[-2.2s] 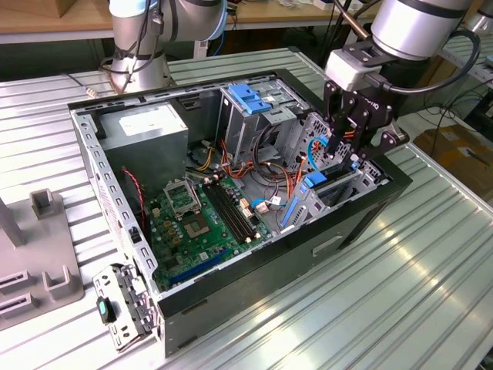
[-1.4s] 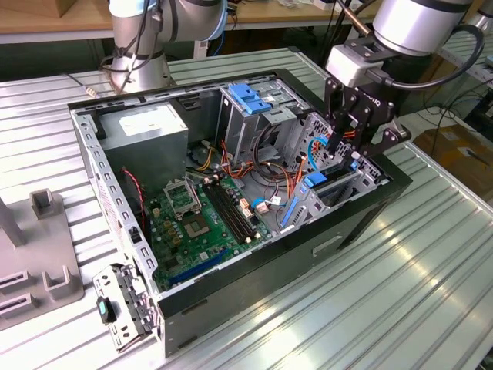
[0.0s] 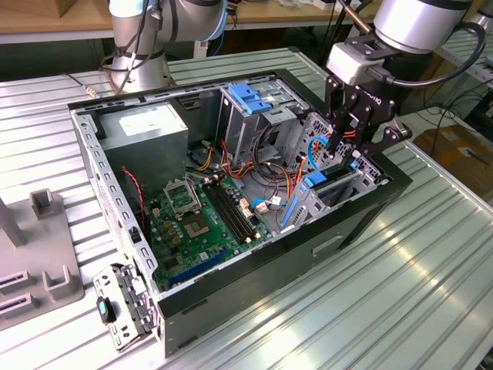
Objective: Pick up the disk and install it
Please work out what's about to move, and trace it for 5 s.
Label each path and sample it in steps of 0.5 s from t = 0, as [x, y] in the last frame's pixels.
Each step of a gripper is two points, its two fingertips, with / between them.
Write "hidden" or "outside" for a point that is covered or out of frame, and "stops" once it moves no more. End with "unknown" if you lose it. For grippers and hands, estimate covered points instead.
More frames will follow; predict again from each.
gripper: [334, 146]/[348, 161] [334, 146]/[348, 160] [335, 143]/[349, 158] [335, 143]/[350, 158] [336, 142]/[350, 157] [337, 139]/[352, 154] [337, 139]/[352, 154] [339, 139]/[353, 153] [339, 139]/[353, 153] [339, 137]/[354, 152] [341, 134]/[356, 149]

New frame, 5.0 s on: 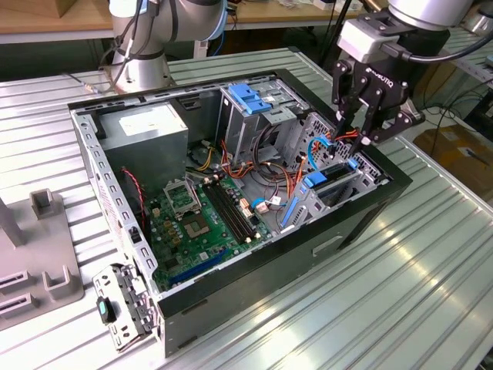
gripper: [341, 134]/[356, 149] [342, 133]/[357, 147] [342, 132]/[357, 147] [341, 131]/[356, 146] [339, 129]/[354, 143] [338, 127]/[352, 142] [337, 126]/[352, 140] stops

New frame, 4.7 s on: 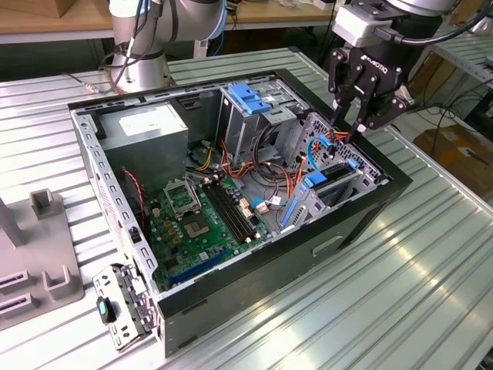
gripper: [337, 123]/[352, 137] [339, 125]/[353, 139] [336, 131]/[350, 145] [334, 136]/[347, 149] [334, 136]/[347, 149] [334, 136]/[348, 150] [332, 141]/[345, 154] [331, 142]/[344, 155] [332, 142]/[344, 155] [336, 148]/[339, 150] [337, 147]/[340, 150]

